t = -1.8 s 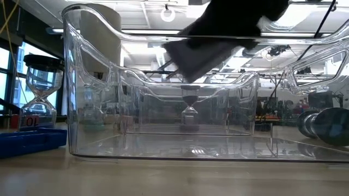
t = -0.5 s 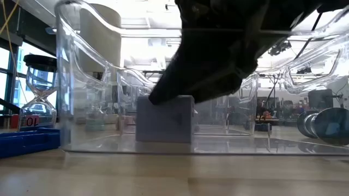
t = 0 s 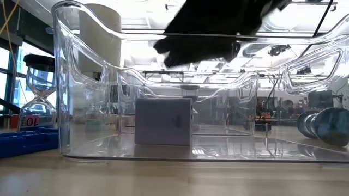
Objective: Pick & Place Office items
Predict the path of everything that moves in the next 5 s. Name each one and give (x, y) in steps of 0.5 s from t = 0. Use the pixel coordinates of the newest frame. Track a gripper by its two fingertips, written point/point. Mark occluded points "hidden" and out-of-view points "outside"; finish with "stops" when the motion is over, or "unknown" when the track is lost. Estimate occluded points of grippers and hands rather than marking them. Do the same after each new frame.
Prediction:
robot's left gripper: outside outside outside outside (115, 17)/(111, 1) (120, 11)/outside stops
robot's right gripper: (160, 60)/(167, 70) outside outside outside outside outside outside outside outside outside outside

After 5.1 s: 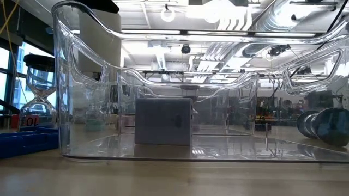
robot's left gripper: (121, 10)/outside (119, 9)/outside (140, 9)/outside outside outside outside outside outside outside outside outside
robot's right gripper: outside (308, 29)/(308, 39) outside outside outside outside outside outside outside outside outside

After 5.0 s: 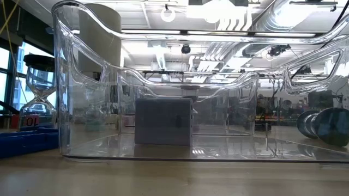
purple-capped hourglass: hidden hidden hidden hidden (152, 67) (149, 95) (149, 104) (151, 108) stops
robot's left gripper: outside outside outside (160, 28)/(165, 17) (145, 69)/(150, 64) (140, 91)/(145, 88) (140, 95)/(144, 93) (144, 102)/(147, 102) (147, 99)/(152, 97) (154, 75)/(159, 69) (139, 45)/(143, 33)

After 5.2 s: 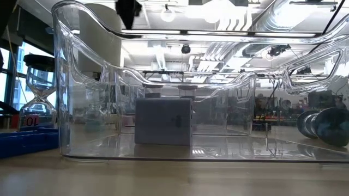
robot's left gripper: (129, 28)/(130, 13) (127, 8)/outside (126, 5)/outside outside outside outside outside outside outside stops
robot's right gripper: outside/(331, 12) outside/(334, 45) outside/(327, 31) outside (194, 25)/(184, 50) (171, 96)/(171, 99) (178, 107)/(176, 110) (182, 117)/(182, 119) (182, 123)/(179, 124) (184, 125)/(180, 125) (185, 125)/(182, 125)

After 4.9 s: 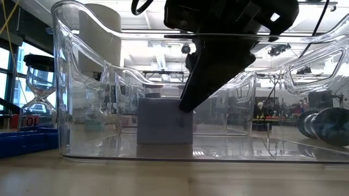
gray power adapter: (165, 121) (164, 120) (170, 73) (190, 21) (189, 53) (191, 88) (202, 110) (206, 117) stops
robot's right gripper: (185, 125)/(182, 126) (185, 118)/(182, 119) (193, 71)/(189, 76) (206, 23)/(205, 28) (195, 55)/(196, 57) (197, 84)/(198, 86) (199, 105)/(200, 106) (200, 106)/(202, 108) (205, 55)/(206, 59) (262, 44)/(266, 50) (268, 94)/(276, 96)

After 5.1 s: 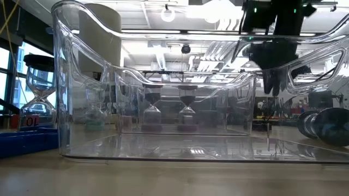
small black block: (262, 127) (262, 127) (262, 127) (262, 127) (262, 127) (262, 127) (262, 127) (262, 127) (264, 124) (262, 89) (252, 44)
robot's right gripper: (265, 101)/(273, 103) (252, 110)/(261, 112) (249, 112)/(263, 113) (247, 116)/(261, 117) (250, 123)/(264, 124) (248, 127)/(261, 128) (247, 139)/(259, 137) (252, 140)/(257, 138) (253, 134)/(257, 133) (253, 96)/(257, 95) (239, 42)/(242, 43)

